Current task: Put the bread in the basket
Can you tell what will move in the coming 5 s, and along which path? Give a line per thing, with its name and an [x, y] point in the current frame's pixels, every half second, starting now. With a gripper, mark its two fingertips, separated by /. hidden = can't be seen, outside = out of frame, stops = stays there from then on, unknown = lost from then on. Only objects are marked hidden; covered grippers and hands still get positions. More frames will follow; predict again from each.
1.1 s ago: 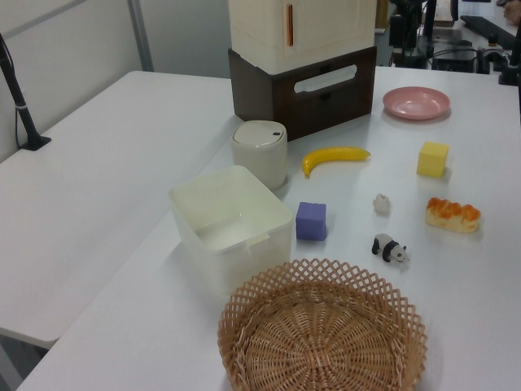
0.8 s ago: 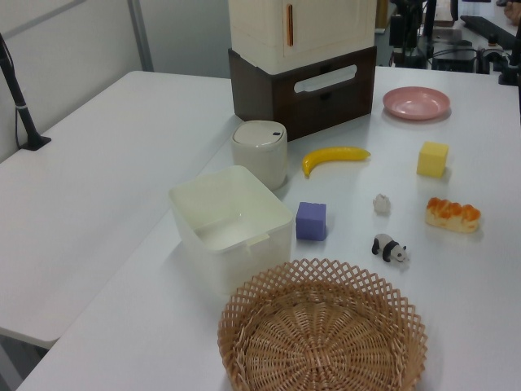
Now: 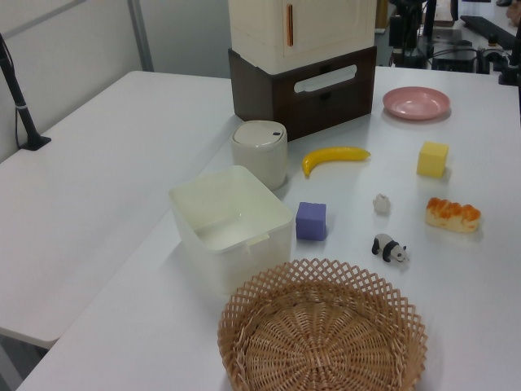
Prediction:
orange-topped bread loaf: [453, 215] [453, 215] [453, 215] [453, 215] [453, 215] [453, 215] [453, 215] [453, 215] [453, 215] [452, 209] [449, 169]
gripper: [411, 50]/[399, 65] [410, 47]/[401, 63] [410, 47]/[402, 63] [429, 55]/[425, 72] [463, 75]/[465, 94] [462, 119]/[464, 141] [459, 168]/[459, 193] [453, 194]/[451, 220] [460, 201]/[458, 226] [461, 216]/[460, 225] [456, 175]/[456, 182]

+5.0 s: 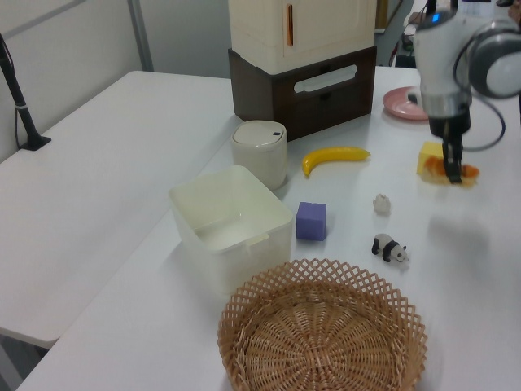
orange-topped bread loaf: [450, 172] [411, 101] [373, 100] [357, 130] [355, 178] [365, 232] [363, 286] [358, 333] [354, 337] stops
gripper: [457, 178]/[457, 185] [422, 108]/[420, 114] [380, 104]/[377, 110] [364, 137]/[362, 145] [355, 174]/[356, 185] [371, 235]/[377, 250] [369, 283]/[376, 305] [365, 330]/[372, 356] [356, 314]/[366, 357] [356, 199]/[356, 235] [348, 113]/[337, 136]

